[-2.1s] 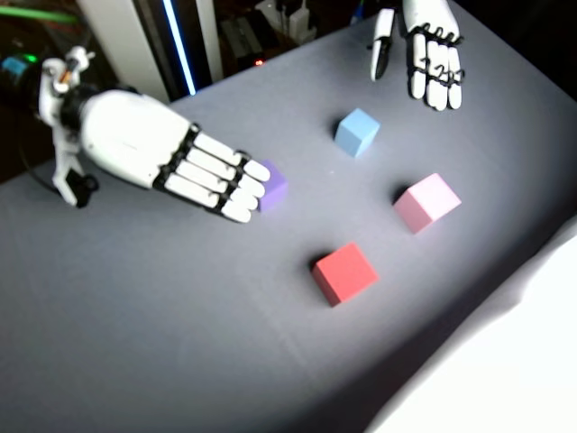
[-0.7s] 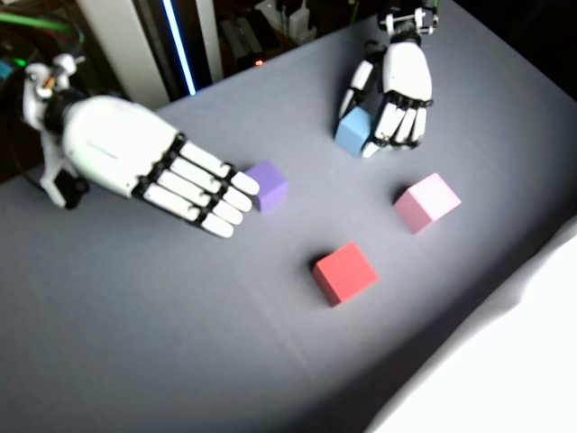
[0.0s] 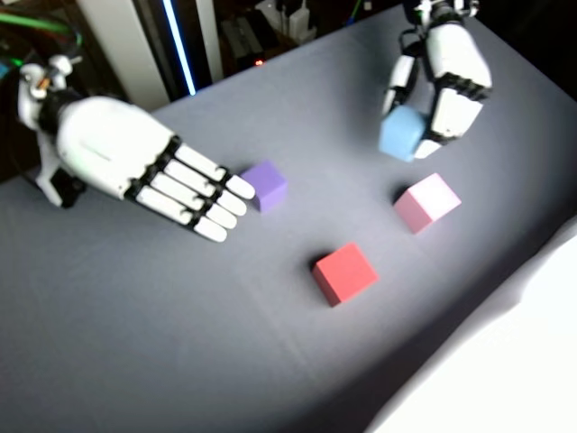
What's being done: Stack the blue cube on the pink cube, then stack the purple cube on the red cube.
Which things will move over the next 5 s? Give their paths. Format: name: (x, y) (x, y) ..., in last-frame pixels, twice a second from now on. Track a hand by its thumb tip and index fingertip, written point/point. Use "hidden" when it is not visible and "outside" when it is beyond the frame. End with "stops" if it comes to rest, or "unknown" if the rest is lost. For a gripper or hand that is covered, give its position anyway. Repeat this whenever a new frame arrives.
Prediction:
blue cube: (403, 133) (451, 160) (443, 179) (450, 186) stops
purple cube: (264, 186) (264, 186) (264, 186) (264, 186) (264, 186) (264, 186) (259, 176) (251, 159) (251, 159) hidden hidden
left robot hand: (170, 160)/(252, 193) (170, 160)/(251, 194) (172, 160)/(249, 194) (179, 156)/(250, 190) (206, 145)/(261, 177) (224, 158)/(278, 189) (232, 163)/(279, 193) (234, 165)/(269, 187) (237, 168)/(287, 185) (239, 160)/(333, 174) (228, 151)/(306, 158)
right robot hand: (385, 115)/(418, 156) (426, 151)/(470, 183) (420, 170)/(463, 204) (421, 162)/(490, 200) (411, 117)/(498, 136) (411, 78)/(477, 74) (414, 77)/(481, 75) (416, 77)/(481, 76) (411, 76)/(477, 78) (408, 76)/(472, 78) (408, 76)/(472, 78)

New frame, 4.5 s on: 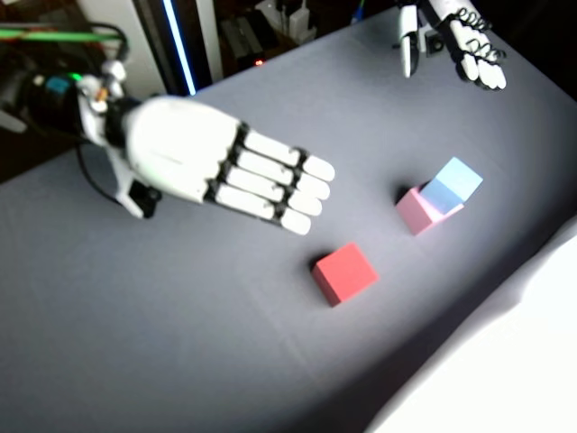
left robot hand: (239, 160)/(333, 174) (228, 151)/(306, 158) (216, 142)/(279, 143) (228, 149)/(295, 155) (235, 155)/(280, 162) (270, 172)/(310, 180) (313, 197)/(355, 206) (351, 235)/(396, 250) (350, 241)/(398, 270) (351, 239)/(416, 270) (351, 237)/(433, 270)
right robot hand: (408, 76)/(472, 78) (408, 76)/(472, 78) (408, 77)/(472, 78) (408, 77)/(472, 79) (408, 75)/(473, 79) (408, 75)/(472, 79) (406, 76)/(470, 81) (402, 80)/(463, 87) (397, 81)/(455, 90) stops

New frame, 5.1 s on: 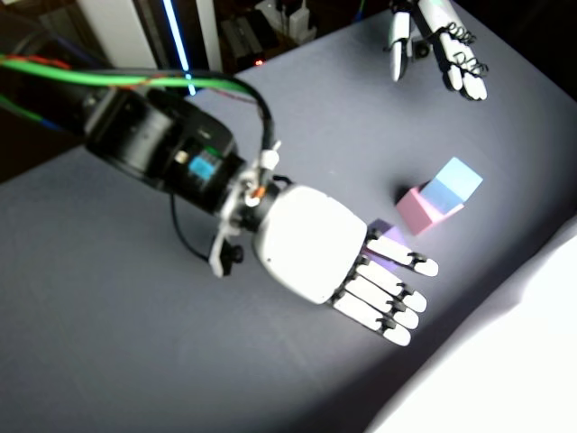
purple cube: (381, 245) (374, 239) (366, 234) (361, 236) hidden hidden hidden hidden hidden (355, 204) (326, 221)
red cube: (346, 275) (346, 275) (346, 275) (346, 275) (346, 275) (346, 275) (316, 263) (314, 257) (317, 248) (320, 241) (320, 241)
left robot hand: (352, 236)/(436, 270) (340, 223)/(422, 244) (331, 208)/(412, 214) (336, 196)/(421, 187) (348, 215)/(434, 219) (350, 223)/(420, 239) (350, 225)/(400, 240) (349, 226)/(388, 240) (345, 206)/(384, 228) (336, 194)/(374, 222) (309, 210)/(349, 238)

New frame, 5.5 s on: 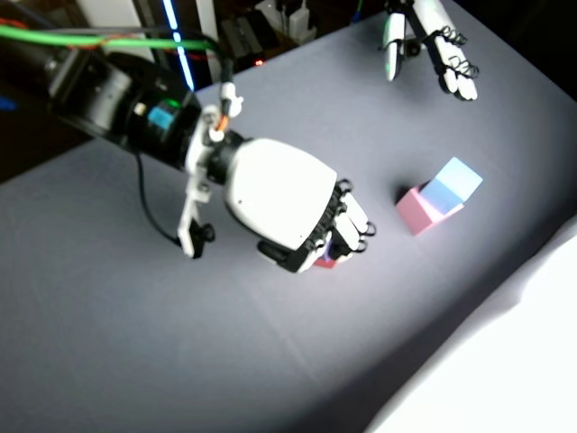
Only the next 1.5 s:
left robot hand: (310, 229)/(347, 253) (310, 229)/(363, 249) (309, 230)/(379, 245) (309, 230)/(389, 243)

